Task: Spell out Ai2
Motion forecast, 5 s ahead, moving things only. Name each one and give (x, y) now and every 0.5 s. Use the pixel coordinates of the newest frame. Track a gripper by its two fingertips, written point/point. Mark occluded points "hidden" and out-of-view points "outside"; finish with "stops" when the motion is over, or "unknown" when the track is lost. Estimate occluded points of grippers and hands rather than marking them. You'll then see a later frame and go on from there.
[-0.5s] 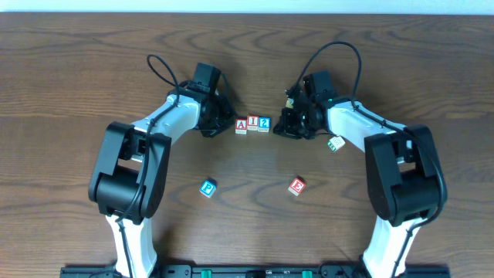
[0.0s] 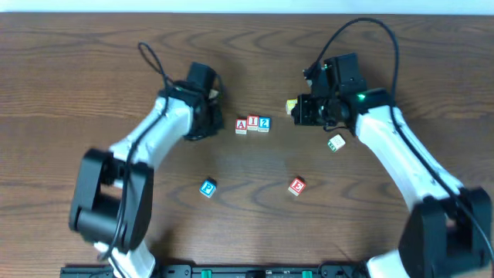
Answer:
robot's left gripper: (212, 129)/(213, 129) (238, 139)/(239, 139) (240, 142)/(241, 142) (242, 141)/(243, 141) (244, 137)/(245, 138) (242, 137)/(243, 137) (241, 134)/(242, 135) (242, 132)/(243, 133) (237, 140)/(237, 140) (166, 110)/(166, 110) (133, 123)/(175, 120)
robot's right gripper: (293, 112)/(293, 112) (316, 95)/(316, 95) (335, 106)/(335, 106) (335, 108)/(335, 108) (335, 108)/(335, 108) (335, 109)/(335, 109) (335, 109)/(335, 109) (335, 110)/(335, 110) (335, 112)/(335, 112) (320, 115)/(320, 115) (318, 154)/(358, 142)

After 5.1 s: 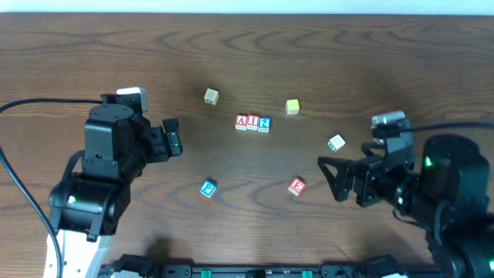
robot's left gripper: (133, 124)/(175, 121) (134, 128)/(176, 125) (107, 153)/(153, 149) (87, 188)/(134, 181) (116, 181)/(156, 179) stops
robot's right gripper: (320, 161)/(360, 148) (322, 169)/(362, 157) (322, 169)/(362, 157) (322, 169)/(362, 157) (322, 169)/(362, 157) (322, 169)/(362, 157) (322, 169)/(362, 157) (328, 162)/(372, 145) (329, 191)/(368, 171) (323, 203)/(358, 185) (323, 202)/(359, 184)

